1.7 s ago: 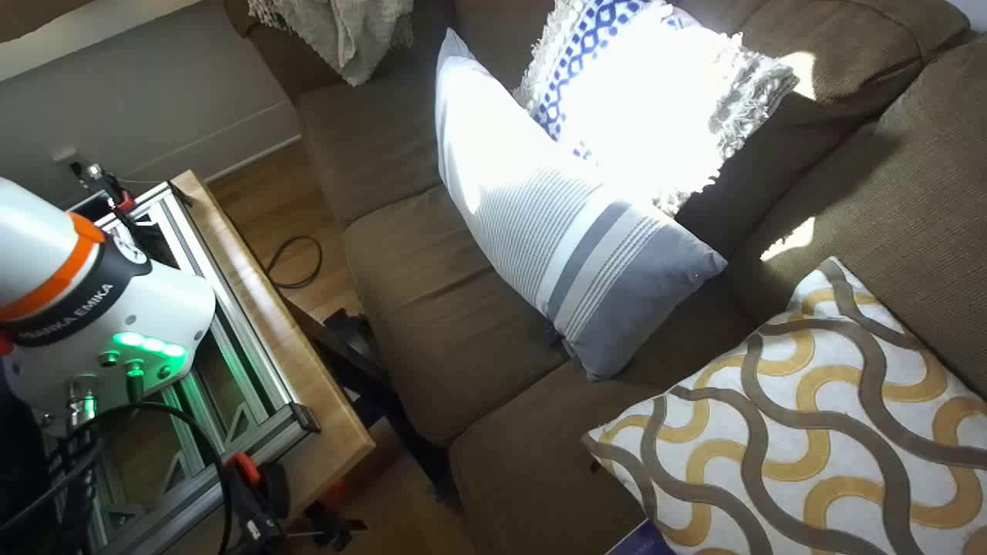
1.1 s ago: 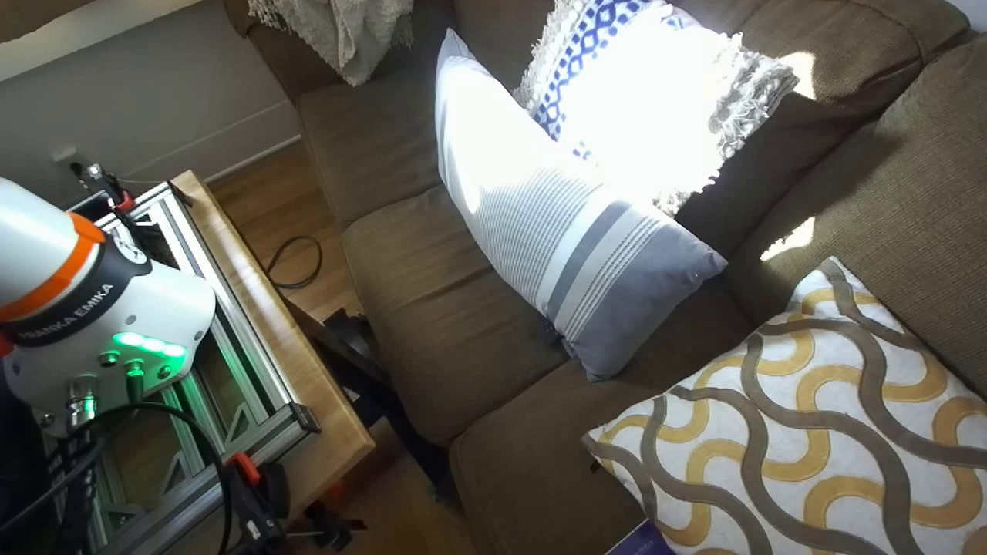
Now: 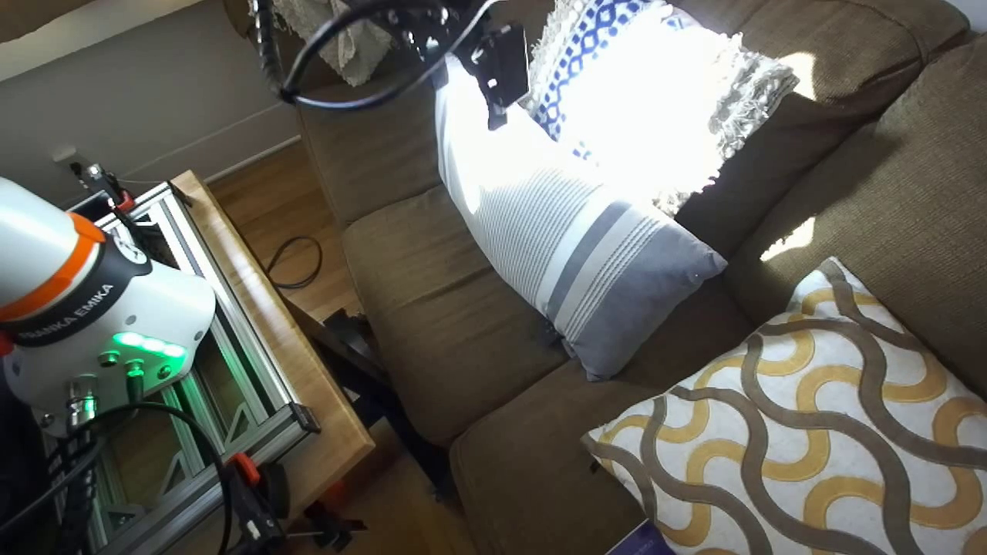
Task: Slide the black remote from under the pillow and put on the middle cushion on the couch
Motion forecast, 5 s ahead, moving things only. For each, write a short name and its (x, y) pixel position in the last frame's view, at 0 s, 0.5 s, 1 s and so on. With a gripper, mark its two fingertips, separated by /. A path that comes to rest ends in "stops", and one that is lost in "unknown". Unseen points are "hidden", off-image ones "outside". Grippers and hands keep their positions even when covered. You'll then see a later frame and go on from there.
gripper: (497, 128)/(443, 90) (506, 202)/(473, 155) (495, 231)/(469, 181) (486, 227)/(469, 174) (475, 260)/(481, 202) (483, 287)/(509, 237) (492, 293)/(527, 253) (486, 289)/(525, 254) (456, 307)/(507, 290) (465, 321)/(518, 319) (467, 321)/(519, 323)

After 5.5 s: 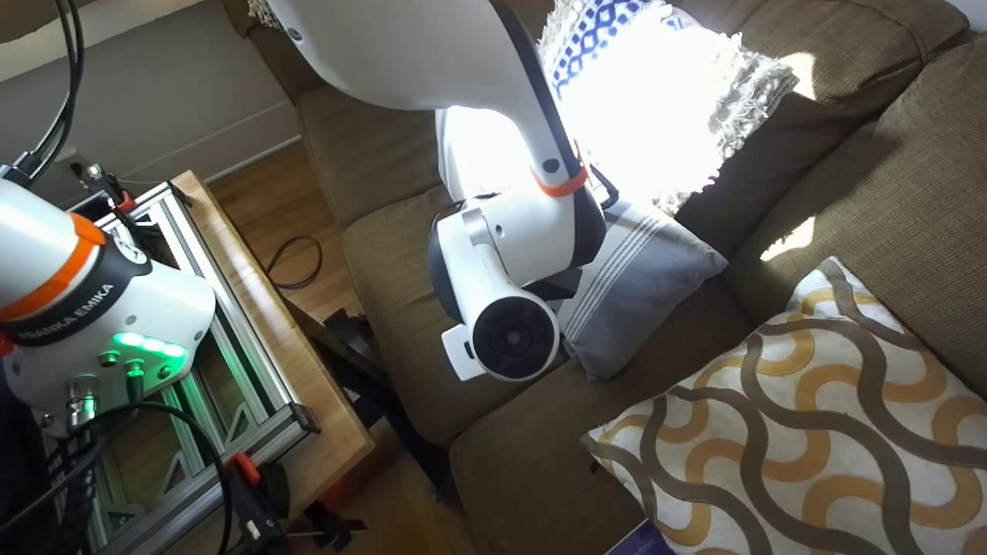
gripper: (489, 314)/(536, 331) (500, 314)/(541, 340) (513, 315)/(552, 342) (523, 316)/(559, 344) (537, 323)/(562, 343) (539, 326)/(558, 341) (522, 332)/(543, 345) (505, 344)/(528, 354) (502, 353)/(527, 360) (494, 367)/(519, 368) (497, 376)/(523, 372)

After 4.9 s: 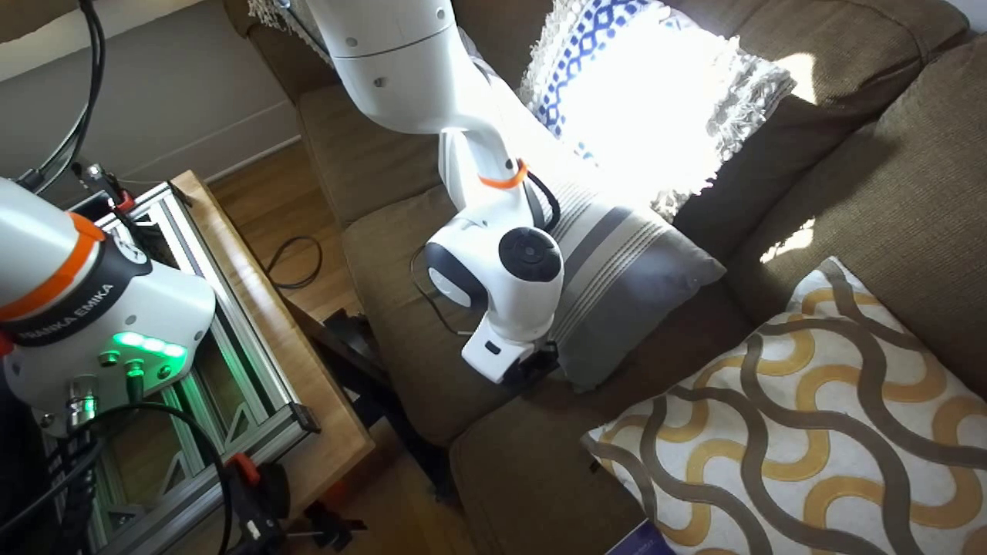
gripper: (496, 375)/(522, 373) (499, 374)/(525, 369) (511, 372)/(536, 362) (506, 371)/(529, 359) (506, 366)/(526, 351) (497, 369)/(531, 341) (477, 377)/(517, 346) (467, 383)/(509, 345) (461, 389)/(497, 341) (462, 376)/(495, 320) (468, 361)/(499, 299)

